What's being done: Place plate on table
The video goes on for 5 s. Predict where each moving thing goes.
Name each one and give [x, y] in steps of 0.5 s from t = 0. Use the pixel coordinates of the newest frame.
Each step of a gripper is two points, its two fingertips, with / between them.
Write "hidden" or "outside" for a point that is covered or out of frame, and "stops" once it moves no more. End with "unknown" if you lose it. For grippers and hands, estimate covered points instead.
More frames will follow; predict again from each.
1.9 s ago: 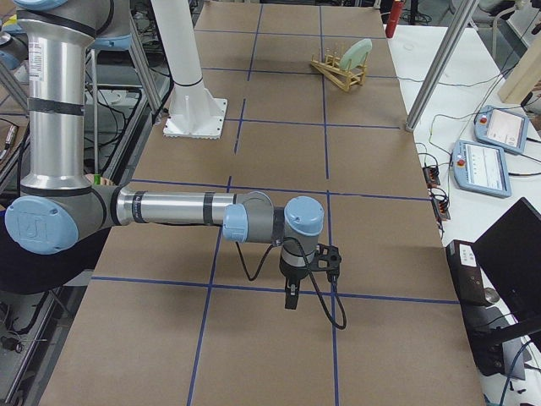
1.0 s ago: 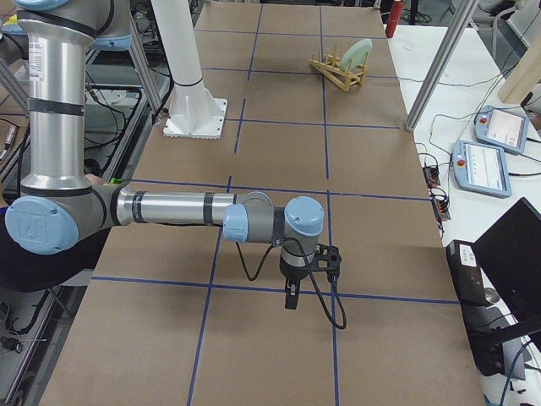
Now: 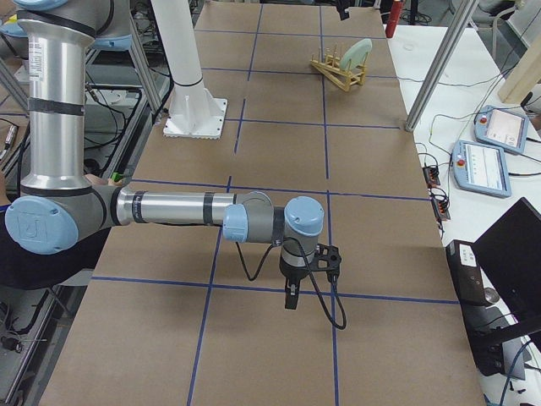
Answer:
pale green plate: [356, 55] [356, 55] [356, 55] [358, 52] [361, 47] [364, 42] [364, 31] [361, 15] [347, 26] [326, 53] [308, 77]
right gripper: [341, 19]/[348, 17] [347, 29]/[354, 28] [353, 39]/[361, 39] [358, 40]/[365, 41] [361, 34]/[367, 35] [364, 27]/[369, 29] outside outside outside outside [298, 75]/[297, 80]

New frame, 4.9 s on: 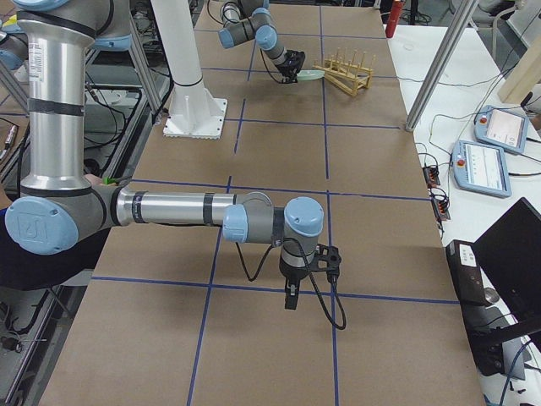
right gripper: [298, 74]/[298, 79] [296, 78]/[294, 84] [304, 70]/[300, 72] [312, 60]/[307, 58] outside outside outside outside outside outside outside

